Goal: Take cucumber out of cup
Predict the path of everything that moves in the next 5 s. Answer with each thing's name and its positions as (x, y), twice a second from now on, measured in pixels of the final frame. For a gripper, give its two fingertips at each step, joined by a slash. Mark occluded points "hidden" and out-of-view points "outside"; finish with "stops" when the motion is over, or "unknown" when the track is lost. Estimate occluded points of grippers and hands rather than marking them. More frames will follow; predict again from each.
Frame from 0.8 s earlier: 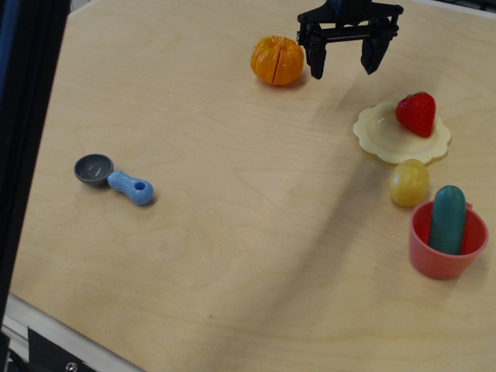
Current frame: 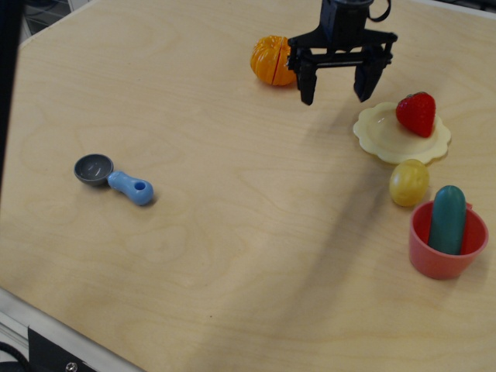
green toy cucumber: (447, 224) (447, 224) (447, 224) (447, 224) (447, 224) (447, 224) (444, 222) (441, 189) (392, 134) (332, 117) (275, 122)
black robot gripper: (308, 104)/(363, 101) (341, 125)/(410, 127) (368, 153)/(443, 165) (385, 172)/(454, 186) (402, 191)/(465, 208) (417, 206)/(472, 224) (428, 207)/(467, 219) (424, 169)/(467, 177) (376, 116)/(415, 119) (318, 102)/(351, 102) (260, 107)/(291, 106)

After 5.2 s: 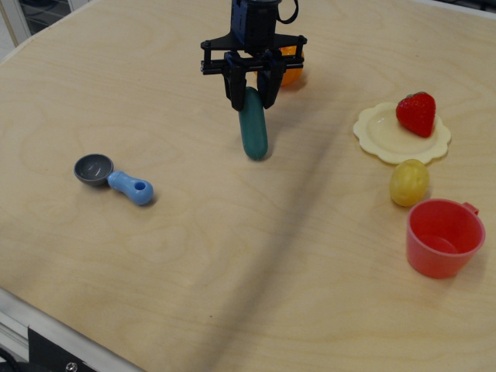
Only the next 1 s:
green toy cucumber: (253, 123) (256, 140) (256, 145)
black robot gripper: (238, 109)/(267, 107) (239, 130)/(268, 128) (234, 146)/(270, 142)

